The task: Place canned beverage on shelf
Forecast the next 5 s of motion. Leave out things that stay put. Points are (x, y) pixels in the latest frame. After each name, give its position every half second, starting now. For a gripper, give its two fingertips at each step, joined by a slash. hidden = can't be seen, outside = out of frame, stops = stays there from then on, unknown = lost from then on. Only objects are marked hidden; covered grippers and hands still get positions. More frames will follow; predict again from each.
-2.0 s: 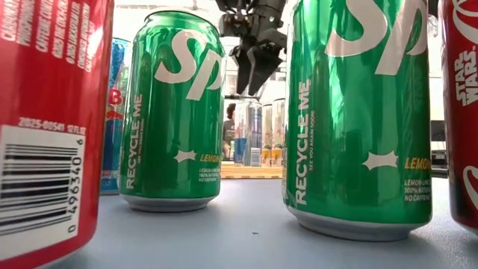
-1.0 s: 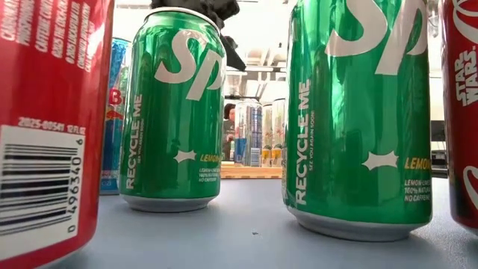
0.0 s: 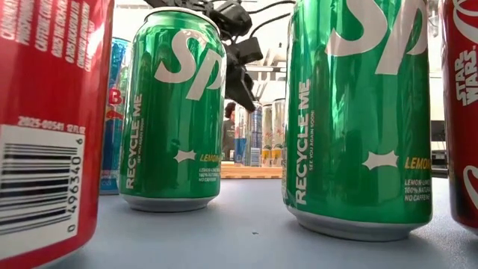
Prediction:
blue and silver Red Bull can: (248, 133) (250, 133) (252, 132) (245, 129) (237, 127) (235, 124) (231, 128) (231, 139) stops
robot's left gripper: (259, 112)/(254, 109) (254, 118)/(251, 116) (252, 120)/(255, 116) (245, 109)/(256, 107) (232, 112)/(246, 109) (227, 111)/(243, 107) (222, 116)/(239, 114) (221, 124)/(239, 122) stops

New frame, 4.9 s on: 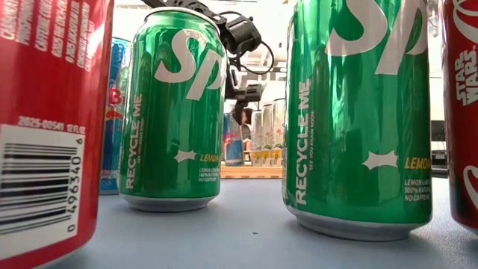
robot's left gripper: (225, 123)/(241, 122) (224, 122)/(244, 122) (231, 119)/(252, 118) (231, 115)/(250, 115) (227, 102)/(240, 104) (236, 111)/(236, 111) (248, 123)/(248, 123) (251, 116)/(251, 116) (246, 94)/(246, 94) (239, 93)/(233, 93) (239, 101)/(231, 101)

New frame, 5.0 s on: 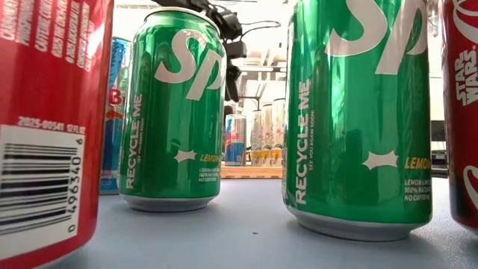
robot's left gripper: (239, 101)/(231, 101) (241, 111)/(234, 112) (241, 123)/(234, 124) (241, 122)/(238, 121) (236, 124)/(241, 122) (236, 122)/(247, 122) (235, 117)/(249, 118) (230, 117)/(247, 117) (228, 118)/(244, 118) (230, 118)/(248, 118) (230, 117)/(251, 117)

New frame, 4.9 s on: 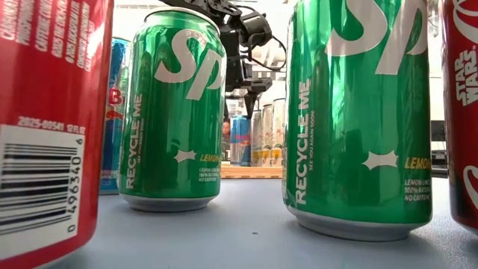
light blue Red Bull can: (116, 117) (116, 117) (116, 117) (116, 117) (116, 117) (116, 117) (115, 111) (118, 101) hidden hidden hidden
robot's left gripper: (230, 117)/(251, 117) (237, 99)/(255, 99) (195, 21)/outside (170, 6)/outside (159, 42)/(122, 3) (147, 64)/(106, 31) (148, 87)/(118, 65) (145, 86)/(127, 63) (160, 44)/(152, 24) (191, 11)/outside (193, 44)/(182, 38)
robot's right gripper: outside outside outside outside outside outside outside outside outside outside outside/(235, 2)

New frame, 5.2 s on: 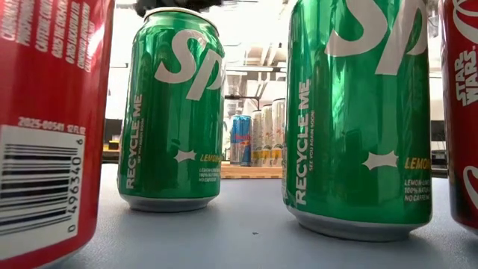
robot's left gripper: (210, 68)/(198, 62) (257, 85)/(254, 83) (249, 109)/(252, 108) (247, 110)/(254, 108) (245, 90)/(252, 84) (189, 35)/(196, 24) (168, 18)/(176, 5) stops
robot's right gripper: outside outside outside outside outside (249, 25)/(243, 35) (239, 96)/(235, 98) (238, 99)/(235, 102) (239, 108)/(235, 110) (241, 117)/(238, 118) (245, 116)/(242, 117)

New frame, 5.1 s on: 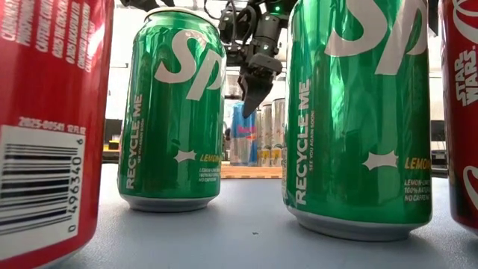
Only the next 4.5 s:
robot's left gripper: (169, 19)/(175, 7) (168, 20)/(174, 9) (167, 20)/(174, 10) (167, 20)/(174, 10) (167, 20)/(174, 10) (167, 20)/(174, 10) (167, 20)/(174, 10) (167, 20)/(174, 11) (172, 16)/(171, 3) (173, 13)/outside
robot's right gripper: (247, 113)/(245, 114) (249, 107)/(247, 108) (251, 116)/(249, 117) (250, 116)/(249, 116) (252, 117)/(250, 117) (253, 116)/(251, 117) (256, 116)/(254, 117) (255, 90)/(252, 92) outside/(287, 7) outside

